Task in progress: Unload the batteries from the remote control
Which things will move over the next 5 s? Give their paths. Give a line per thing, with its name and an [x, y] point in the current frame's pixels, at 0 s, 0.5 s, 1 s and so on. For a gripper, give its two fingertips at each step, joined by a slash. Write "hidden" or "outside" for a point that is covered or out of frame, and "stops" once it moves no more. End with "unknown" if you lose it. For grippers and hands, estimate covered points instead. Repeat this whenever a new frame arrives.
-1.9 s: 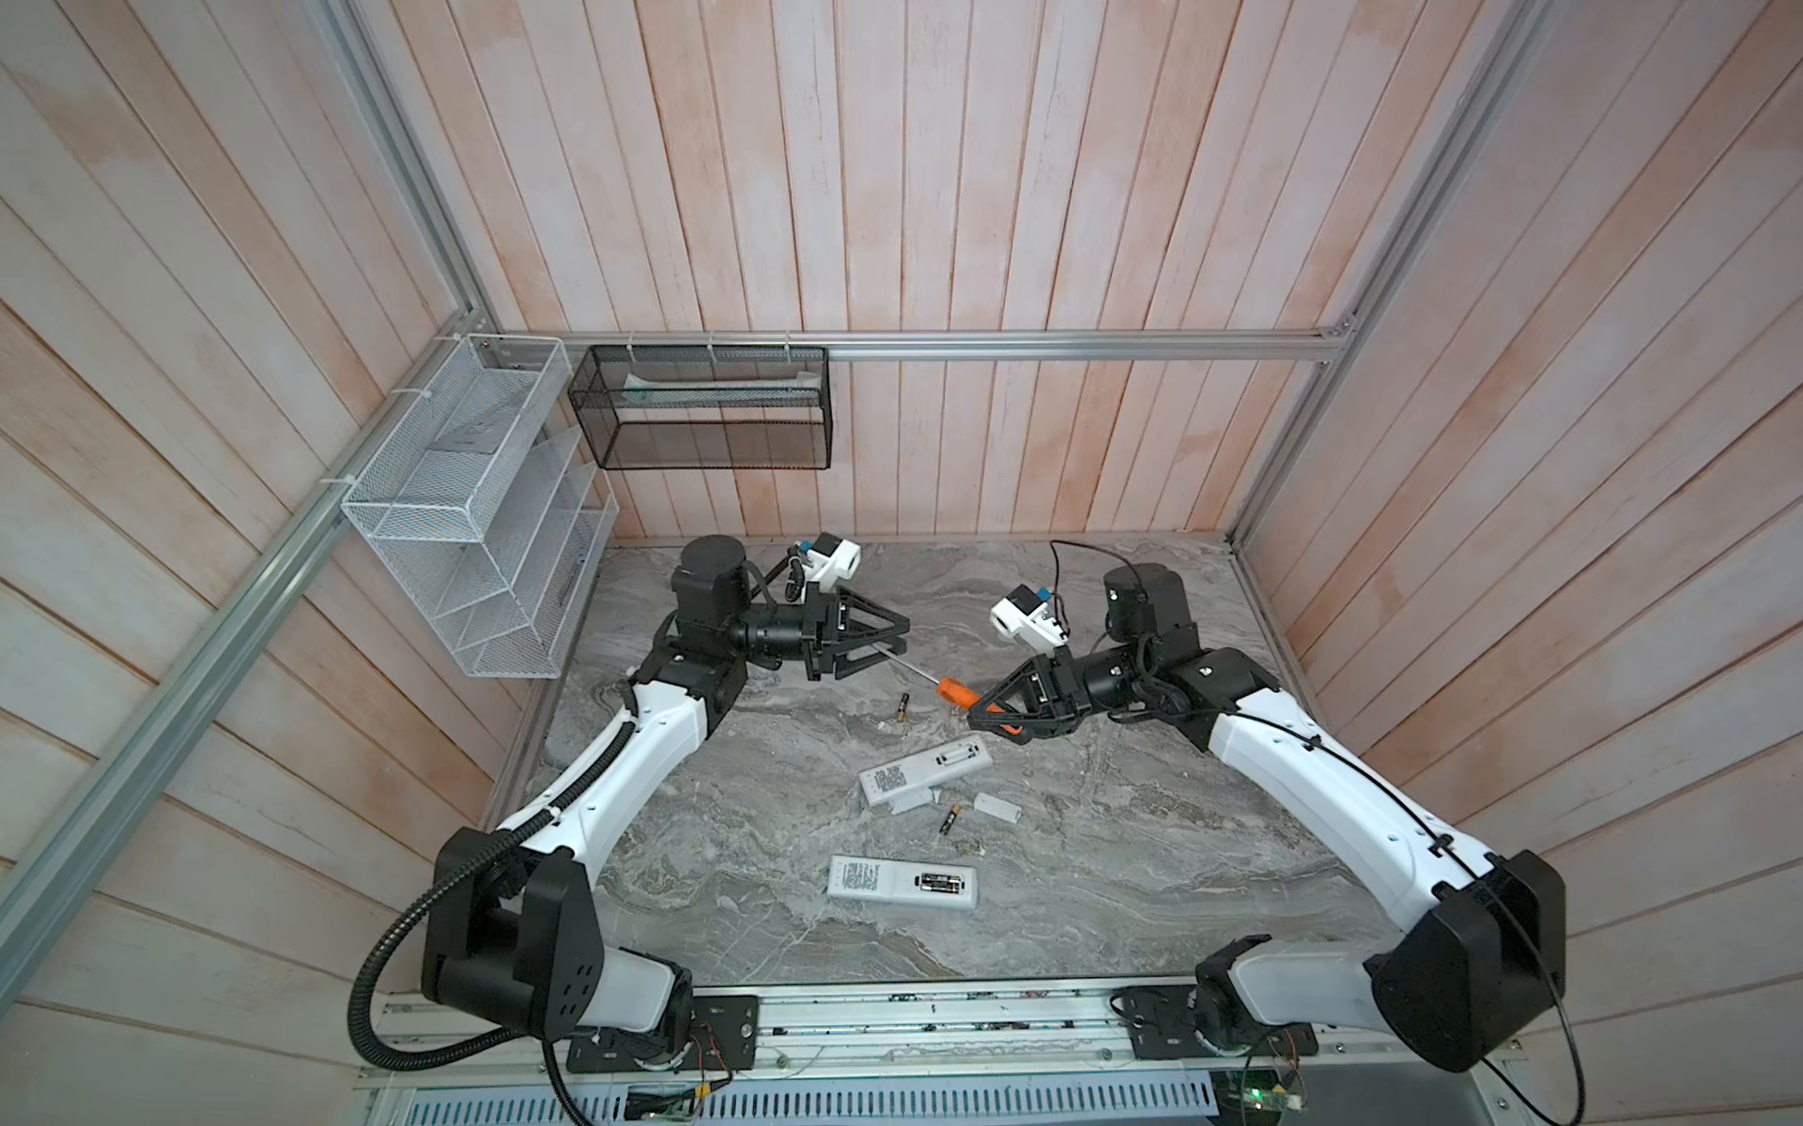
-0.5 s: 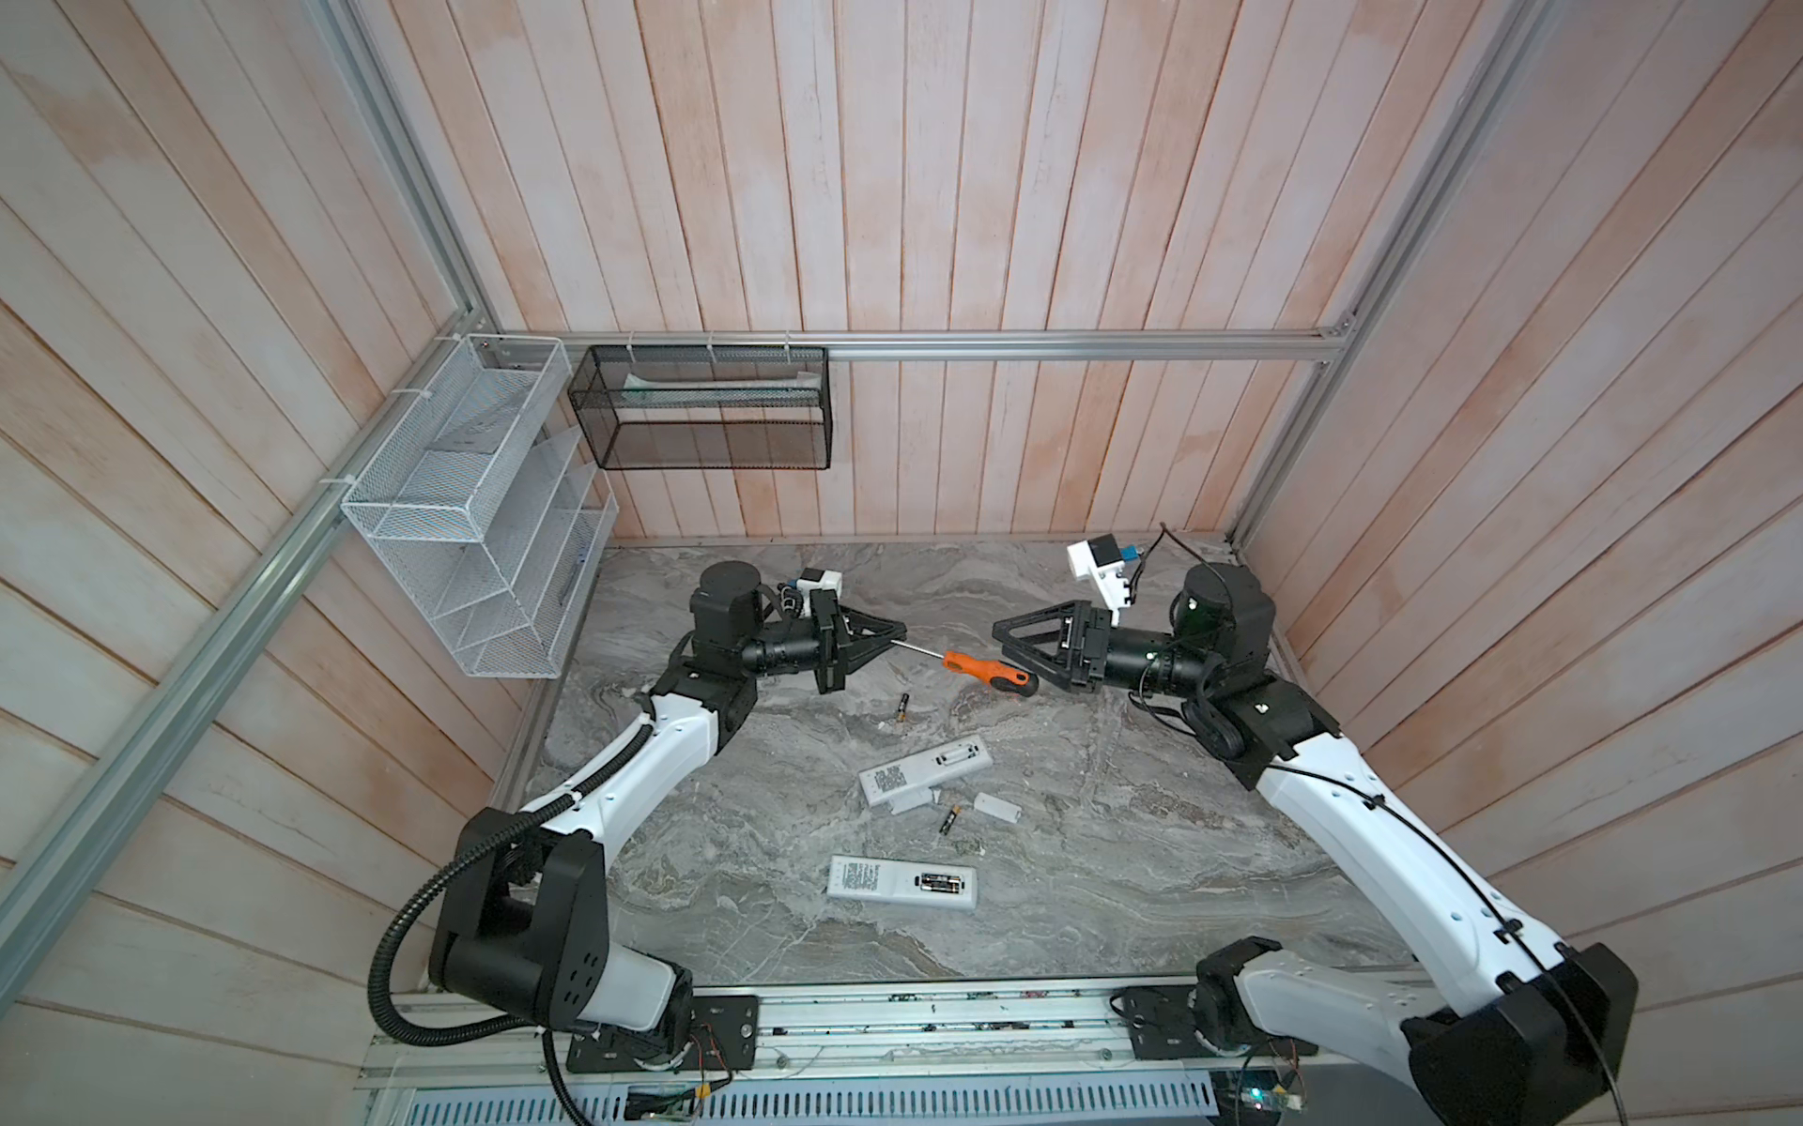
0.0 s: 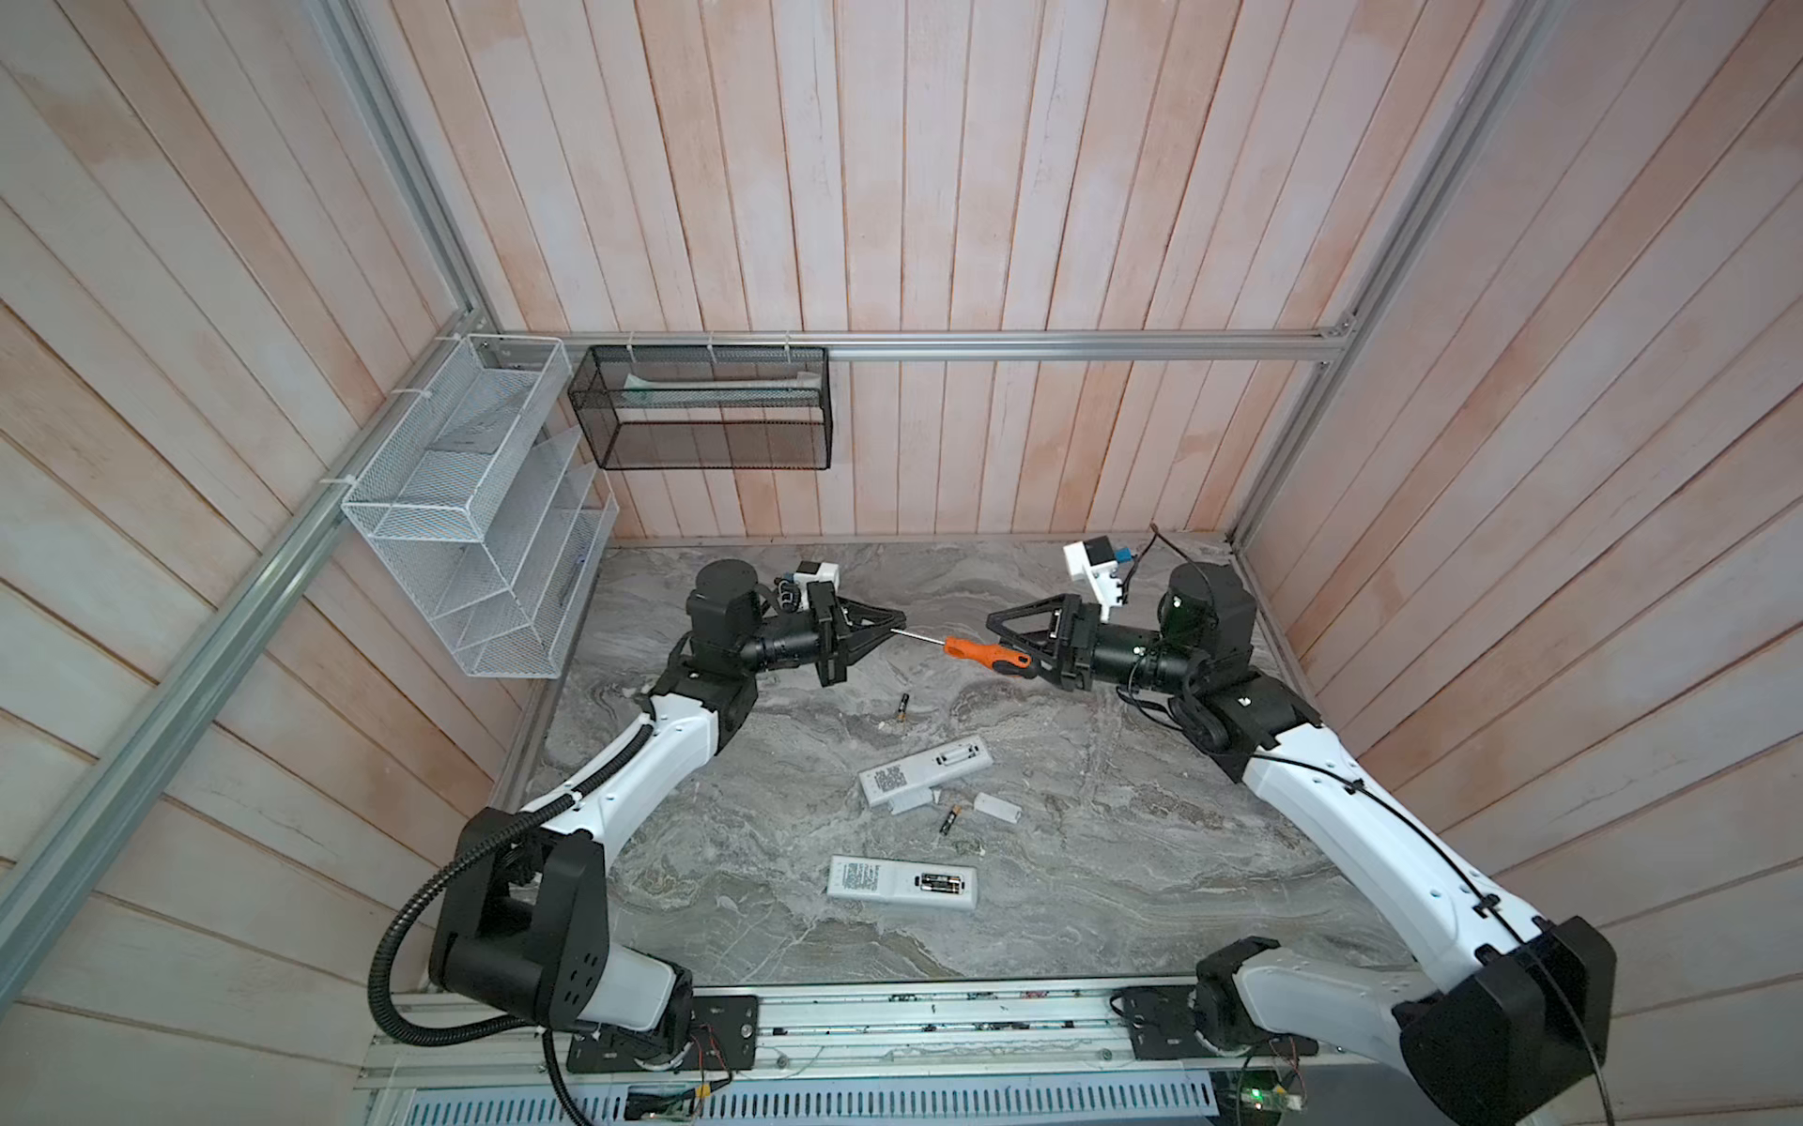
orange-handled screwdriver: [969, 650] [969, 647] [969, 643] [972, 640] [1029, 632] [1082, 659] [1085, 667] [1082, 659] [1084, 651] stops
robot's left gripper: [903, 619]/[903, 617] [902, 617]/[902, 615] [902, 616]/[903, 614] [901, 616]/[901, 614] [868, 676]/[886, 622] [908, 736]/[955, 774] [879, 823]/[885, 901] [894, 836]/[898, 905] [905, 840]/[908, 903] [909, 858]/[912, 907] [915, 864]/[919, 903]
robot's right gripper: [989, 621]/[1000, 643] [977, 637]/[984, 654] [975, 639]/[980, 651] [976, 640]/[979, 648] [1039, 635]/[1044, 644] [1091, 654]/[1103, 662] [1094, 663]/[1106, 672] [1092, 654]/[1103, 664] [1094, 645]/[1105, 654] stops

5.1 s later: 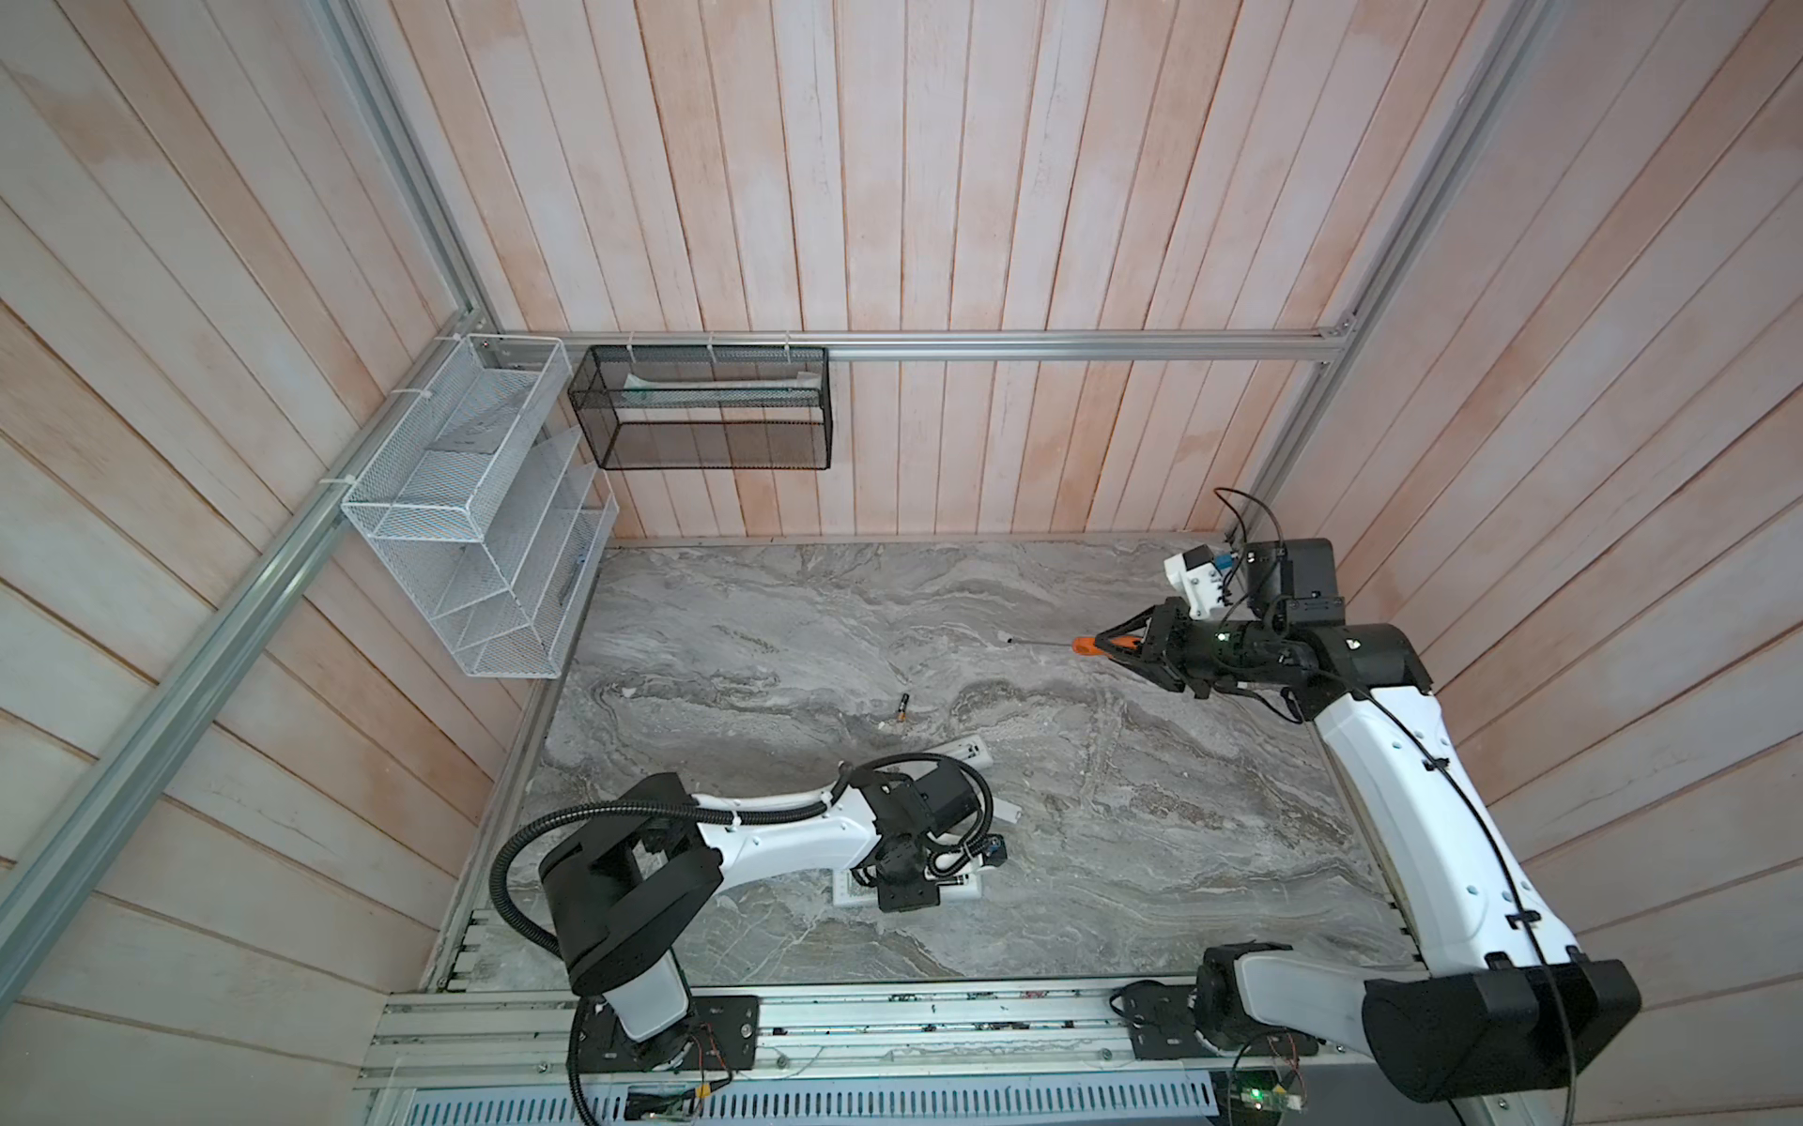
orange-handled screwdriver: [1087, 645] [1090, 647] [1090, 650] [1092, 657] [1093, 666] [1089, 692] [1070, 763] [1067, 772] [1061, 749] [1043, 721] [1025, 692]
white remote control with batteries: [907, 884] [955, 878] [955, 887] [953, 883] [952, 881] [952, 882] [949, 884] [945, 884] [936, 866] [927, 819] [918, 771]
robot's left gripper: [917, 865]/[921, 903] [962, 853]/[969, 891] [955, 863]/[966, 914] [928, 864]/[940, 916] [908, 861]/[920, 912] [910, 871]/[917, 909] [906, 874]/[913, 912] [899, 875]/[906, 914] [894, 853]/[901, 892] [880, 784]/[891, 820] [867, 763]/[878, 797]
robot's right gripper: [1098, 640]/[1109, 650] [1101, 644]/[1112, 654] [1102, 647]/[1113, 657] [1104, 653]/[1115, 663] [1103, 659]/[1113, 669] [1104, 681]/[1116, 691] [1074, 762]/[1090, 768] [1069, 764]/[1085, 768] [1072, 726]/[1088, 730] [1052, 700]/[1067, 703] [1029, 688]/[1044, 688]

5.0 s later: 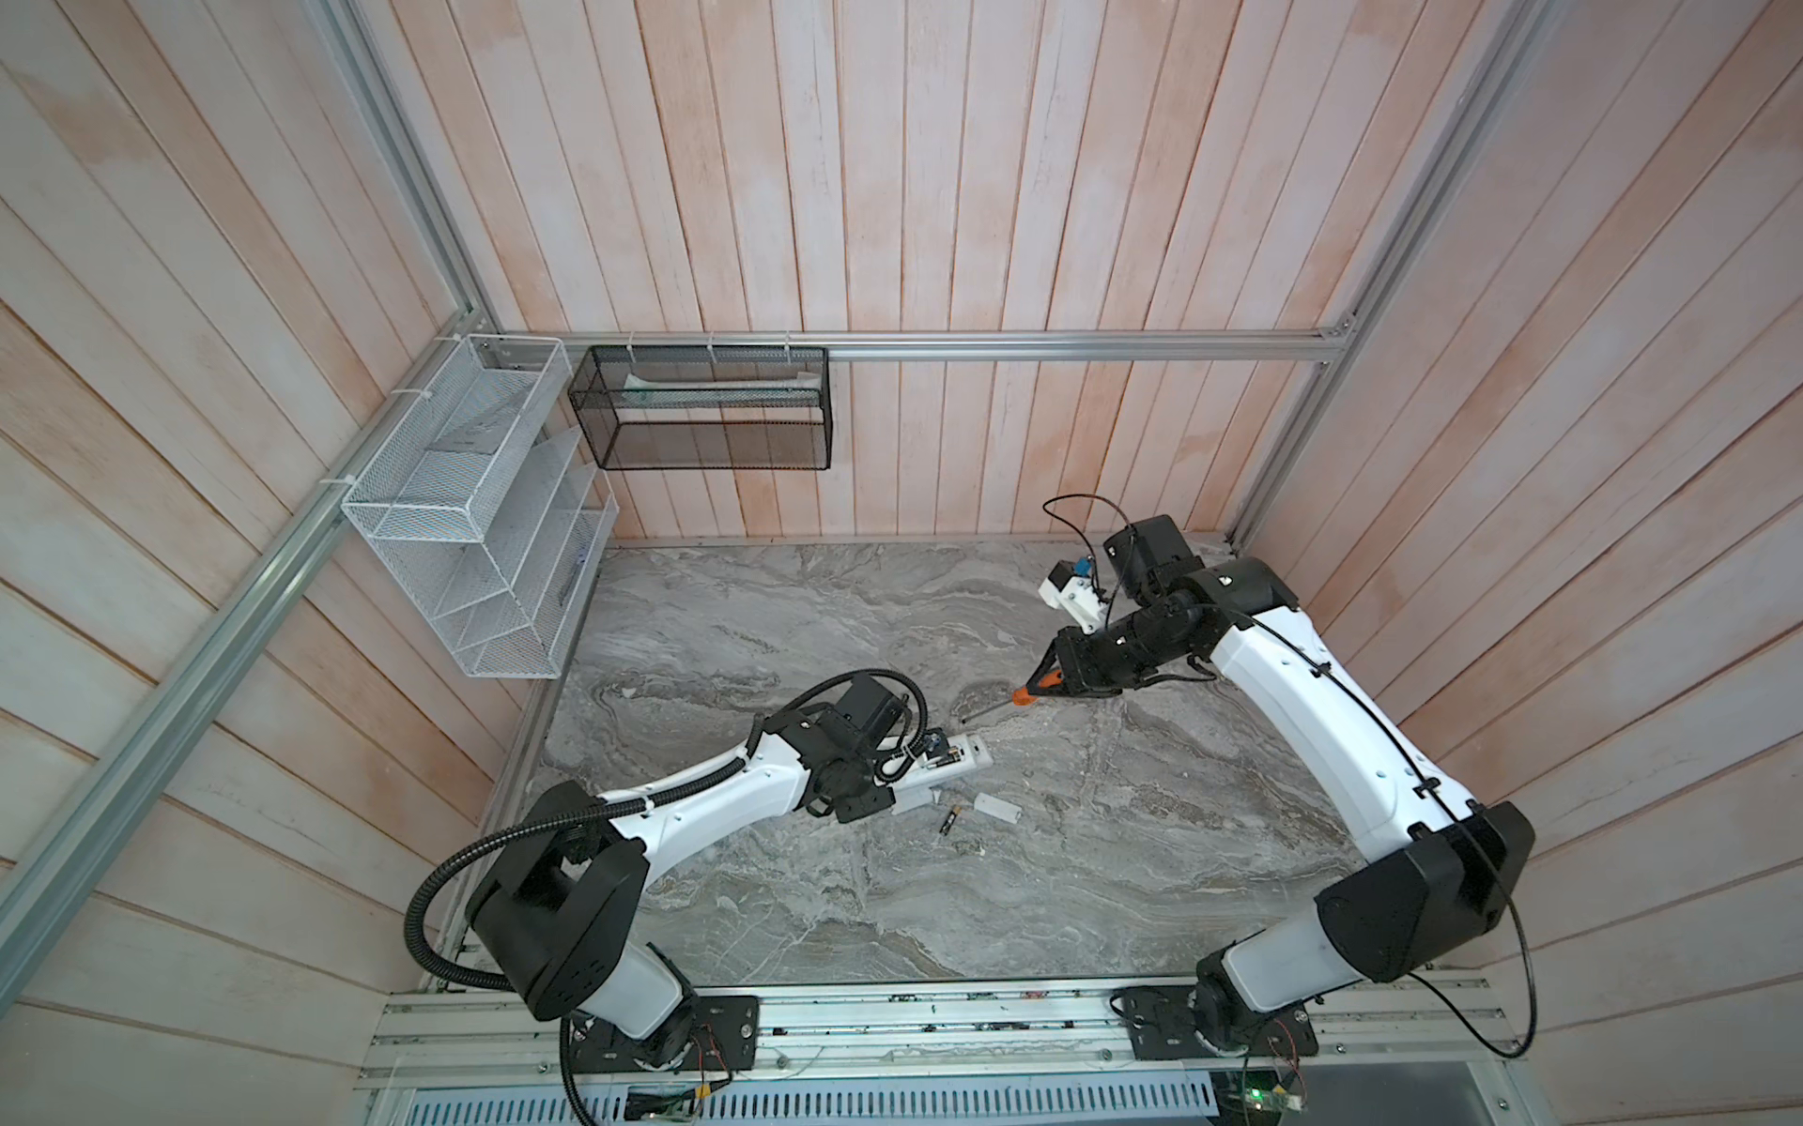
orange-handled screwdriver: [1025, 692] [1018, 707] [1011, 718] [1012, 723] [1018, 730] [1040, 731] [1066, 773] [1063, 821] stops
white remote control with batteries: [918, 771] [918, 773] [918, 777] [919, 780] [919, 788] [918, 823] [941, 865] stops
robot's left gripper: [867, 763]/[878, 797] [865, 766]/[875, 801] [863, 766]/[874, 801] [863, 769]/[873, 804] [862, 767]/[873, 803] [880, 815]/[886, 854] [897, 854]/[902, 893] stops
robot's right gripper: [1029, 688]/[1044, 688] [1020, 701]/[1035, 700] [1014, 713]/[1028, 712] [1015, 716]/[1029, 715] [1018, 722]/[1032, 723] [1047, 717]/[1061, 719] [1075, 763]/[1091, 767] [1064, 823]/[1080, 828] stops

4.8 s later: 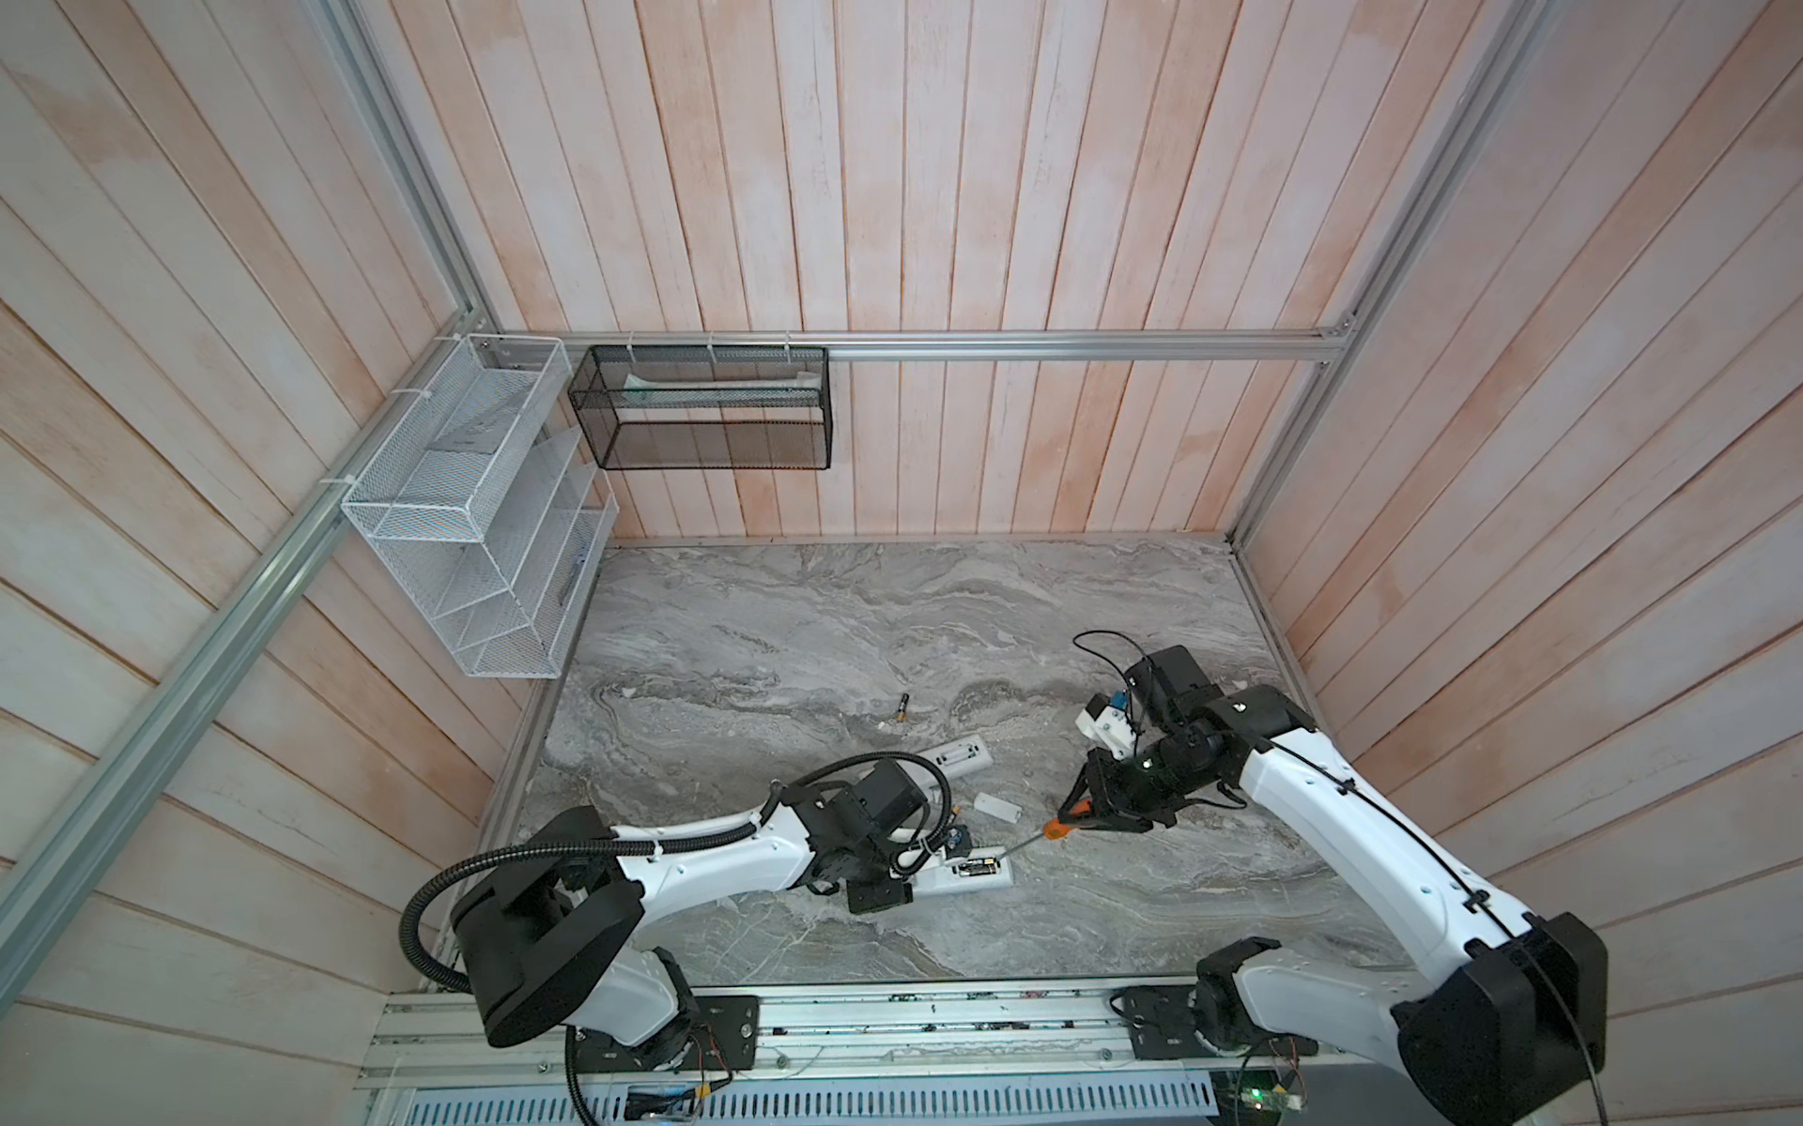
robot's right gripper: [1061, 818]/[1077, 823] [1059, 823]/[1074, 828] [1059, 821]/[1074, 826] [1059, 819]/[1073, 824] [1057, 803]/[1071, 809] [1053, 799]/[1067, 804] [1035, 817]/[1049, 822] [1027, 815]/[1042, 820] [1021, 812]/[1036, 815] [1044, 793]/[1061, 796] [1048, 766]/[1063, 769]

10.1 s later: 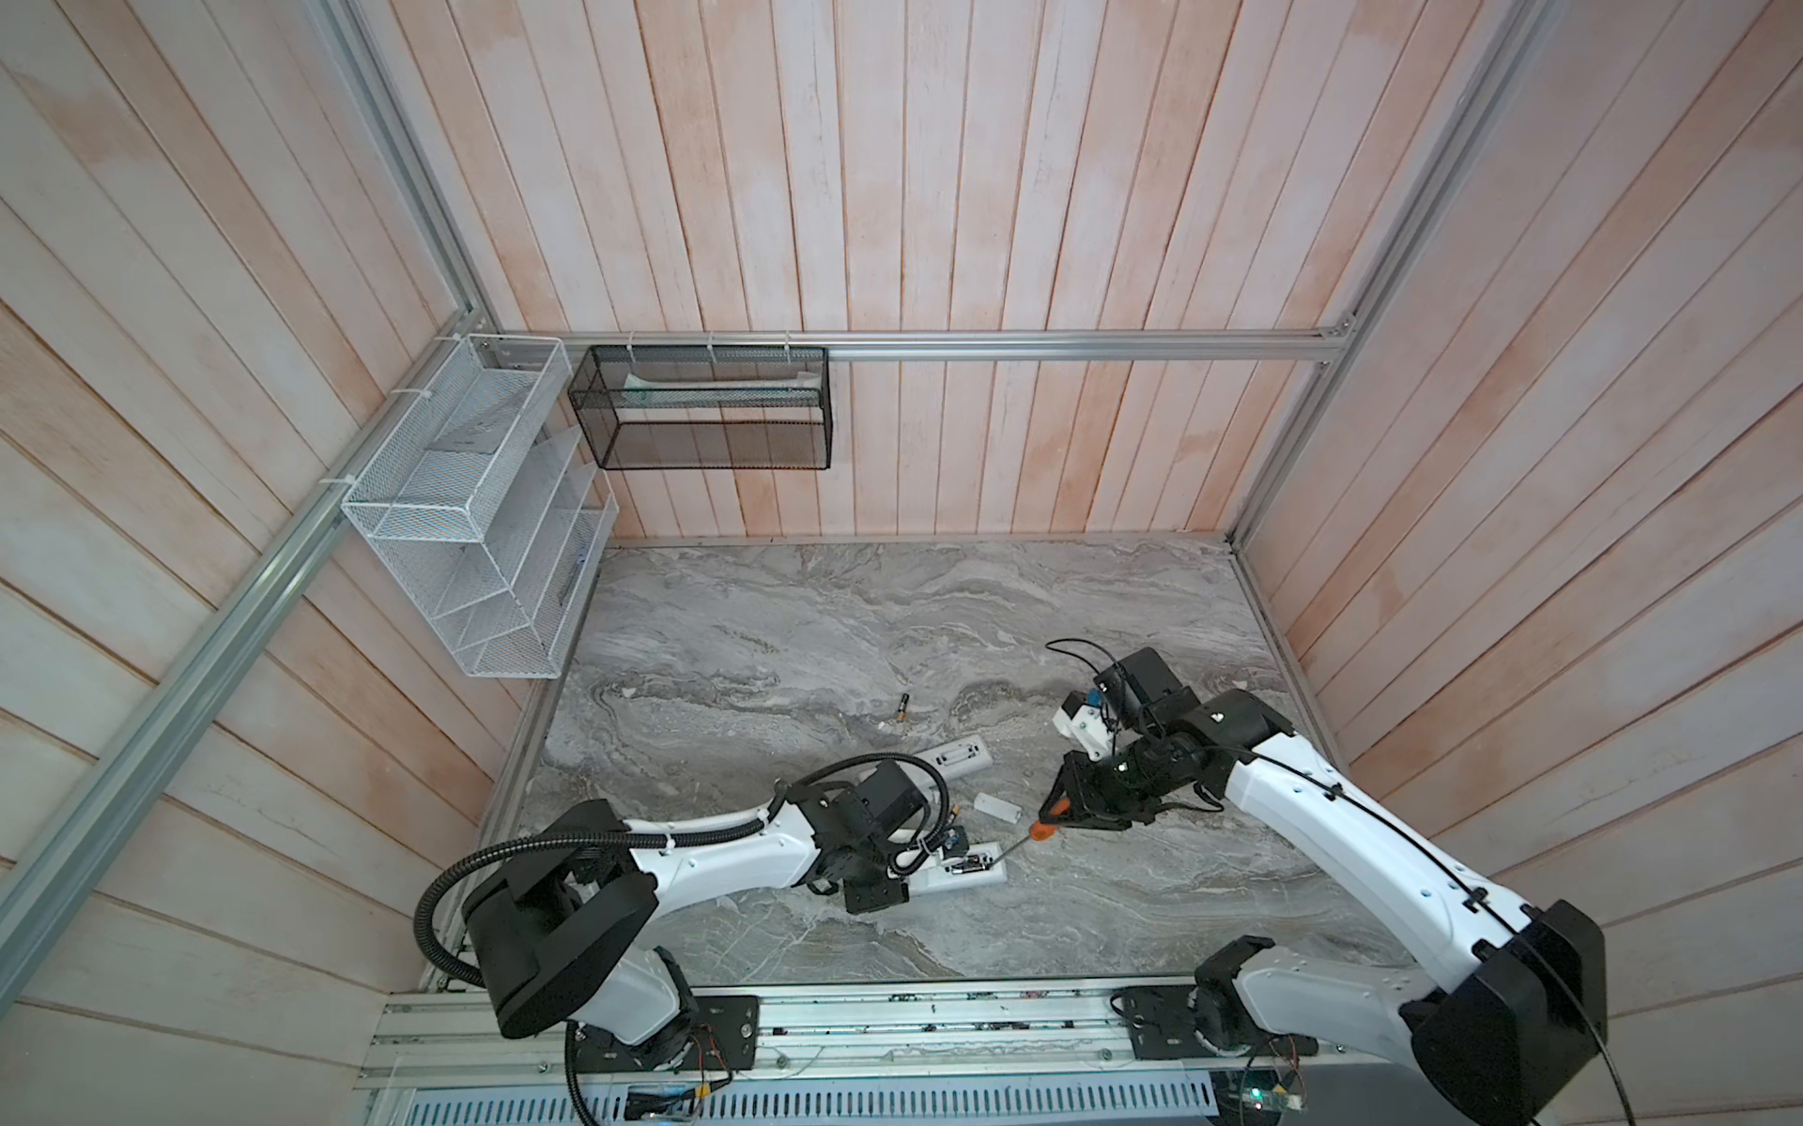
orange-handled screwdriver: [1042, 828] [1011, 819] [1017, 824] [1029, 833] [1037, 835] [1039, 831] [1040, 828] [1023, 829] [1002, 830] stops
robot's right gripper: [1039, 817]/[1054, 820] [1014, 807]/[1028, 810] [1020, 816]/[1035, 820] [1036, 826]/[1052, 831] [1037, 821]/[1053, 827] [1043, 817]/[1058, 825] [1044, 816]/[1060, 825] [1024, 815]/[1041, 823] [996, 819]/[1013, 827] stops

